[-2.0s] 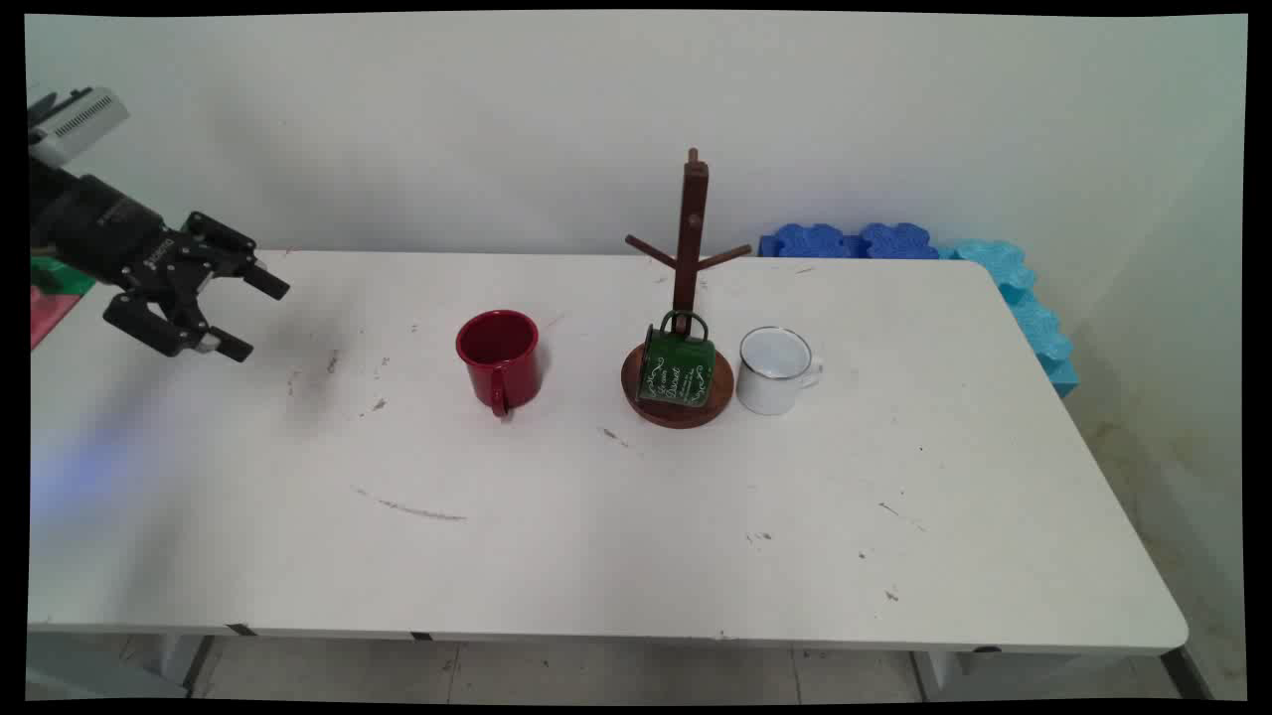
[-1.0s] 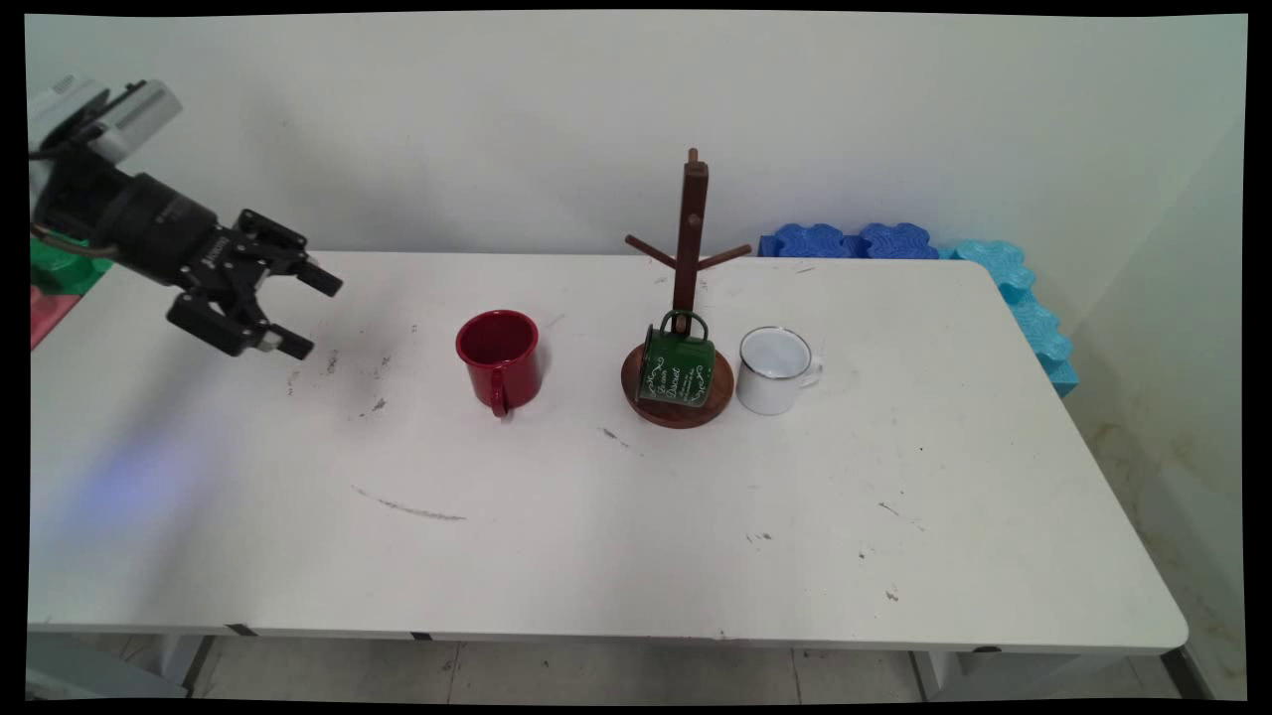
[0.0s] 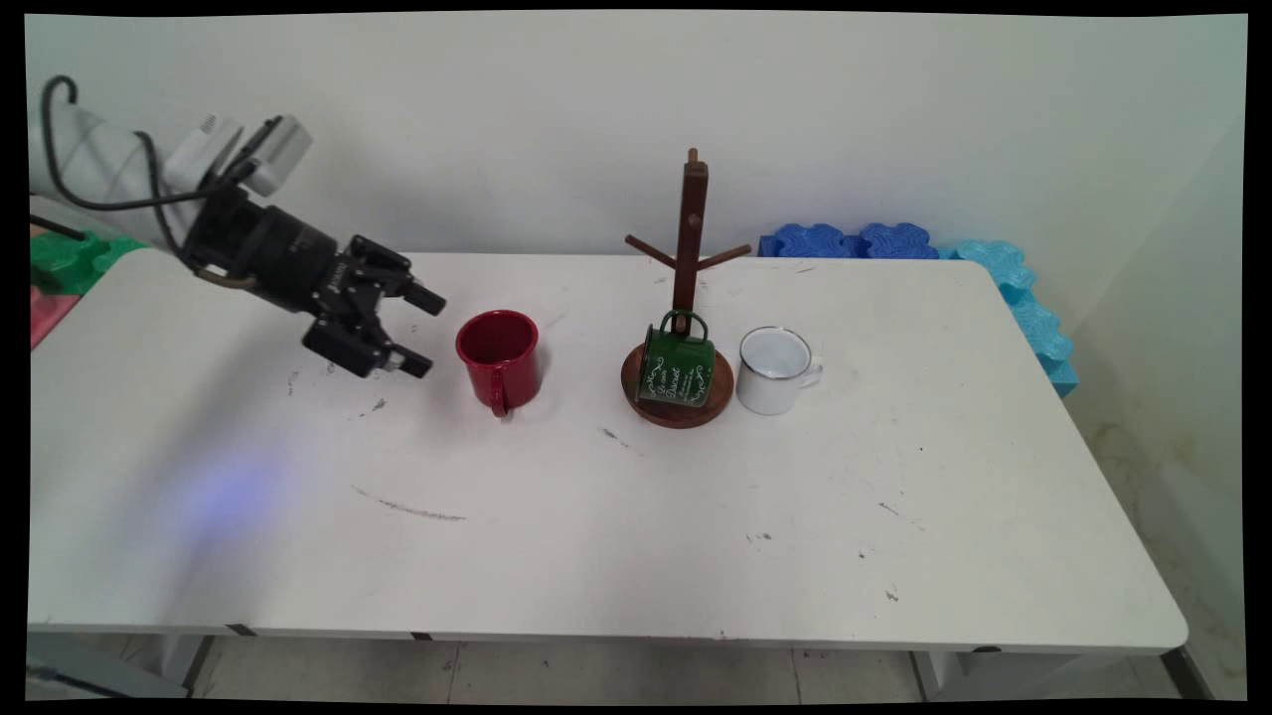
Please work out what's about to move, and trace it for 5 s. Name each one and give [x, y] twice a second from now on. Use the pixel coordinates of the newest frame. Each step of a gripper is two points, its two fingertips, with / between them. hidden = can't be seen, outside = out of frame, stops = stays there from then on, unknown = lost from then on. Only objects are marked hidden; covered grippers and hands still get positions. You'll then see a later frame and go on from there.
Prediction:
black robot gripper: [441, 306]/[427, 369] [486, 316]/[478, 375] [522, 331]/[520, 387] [555, 349]/[557, 402] [588, 367]/[594, 417] [603, 375]/[612, 424] [612, 379]/[624, 428] [614, 363]/[627, 410] [616, 345]/[632, 389] [626, 342]/[642, 384] [640, 347]/[653, 376]

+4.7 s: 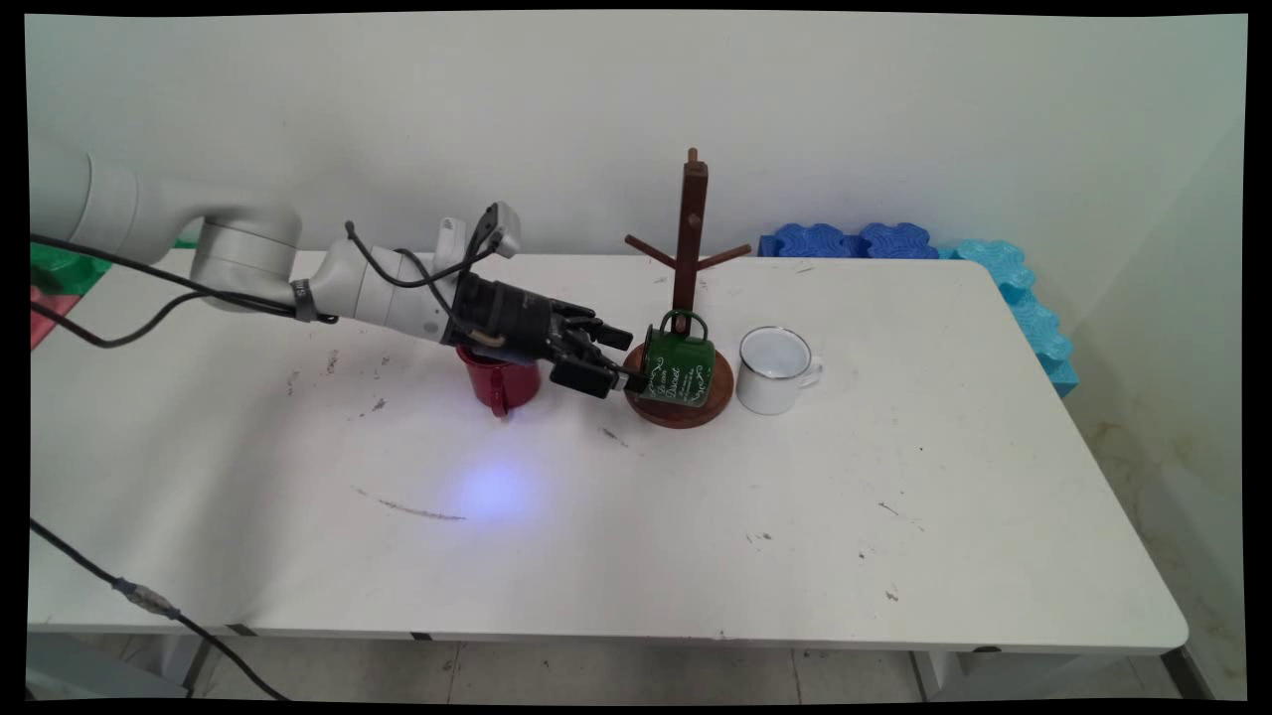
green patterned mug: [678, 362] [679, 356] [680, 354] [682, 355] [683, 355] [679, 353] [663, 353] [647, 352] [615, 338] [573, 332] [523, 319]
black robot gripper: [630, 342]/[646, 383] [645, 350]/[656, 372] [655, 357]/[663, 367] [656, 360]/[664, 370] [657, 361]/[664, 371] [653, 360]/[657, 369] [635, 360]/[638, 370] [618, 361]/[620, 371] [587, 348]/[587, 358] [545, 342]/[542, 354] [495, 327]/[490, 338]

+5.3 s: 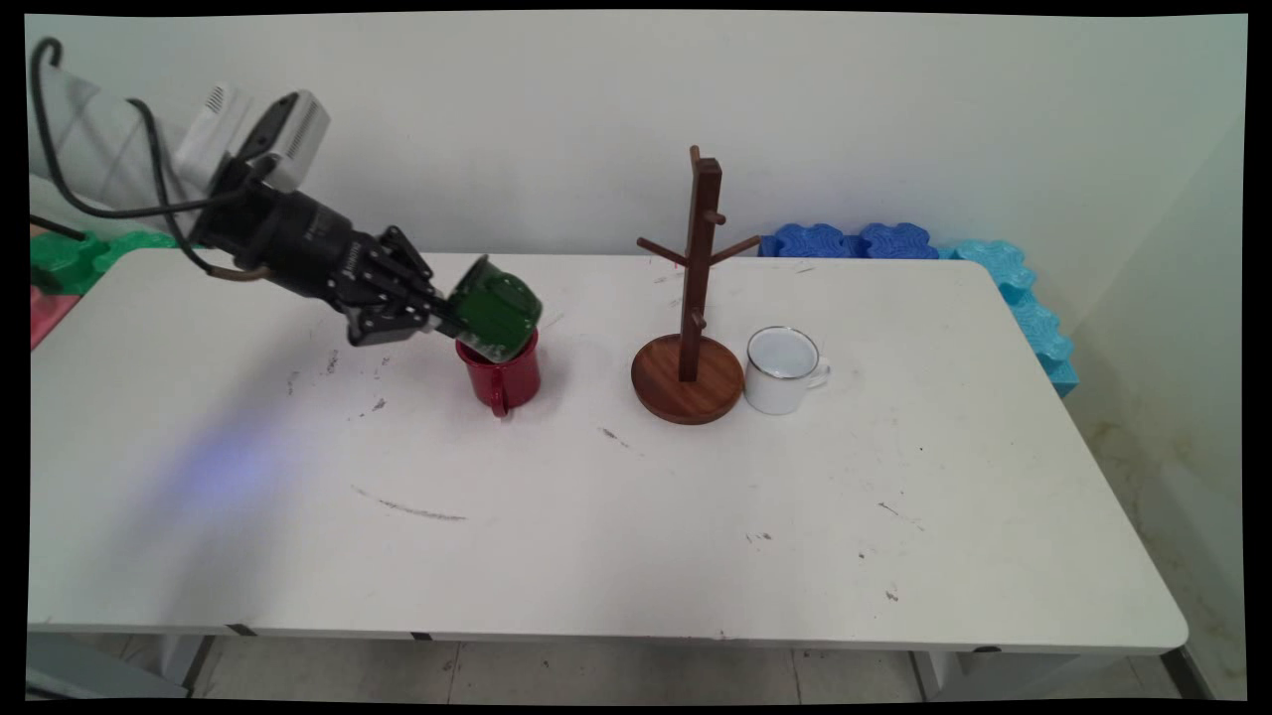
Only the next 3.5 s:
green patterned mug: [495, 310] [443, 286] [405, 324] [388, 355] [389, 371] [395, 382] [401, 393] [405, 401]
black robot gripper: [467, 318]/[461, 328] [417, 297]/[409, 307] [379, 336]/[371, 348] [364, 367]/[357, 377] [365, 383]/[357, 393] [372, 394]/[365, 404] [380, 403]/[373, 413] [386, 411]/[380, 421]

